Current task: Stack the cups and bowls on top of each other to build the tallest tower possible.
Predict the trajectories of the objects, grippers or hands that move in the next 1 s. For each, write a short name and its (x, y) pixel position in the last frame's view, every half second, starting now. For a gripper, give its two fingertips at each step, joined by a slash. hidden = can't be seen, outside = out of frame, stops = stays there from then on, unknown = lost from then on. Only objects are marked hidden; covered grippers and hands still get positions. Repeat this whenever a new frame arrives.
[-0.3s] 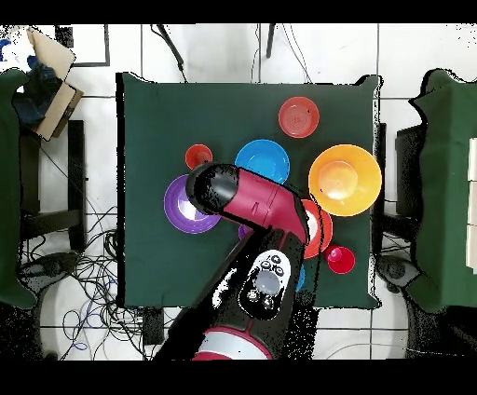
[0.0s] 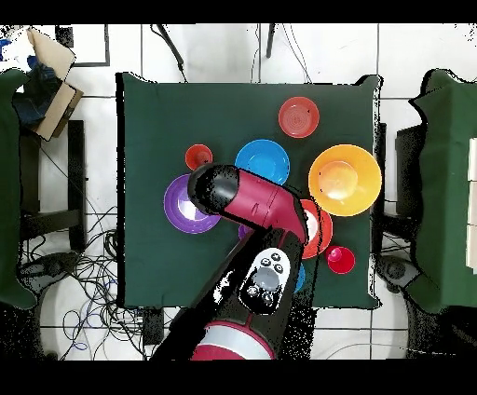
gripper: (239, 187)/(247, 200) (243, 190)/(251, 203) (251, 194)/(258, 207)

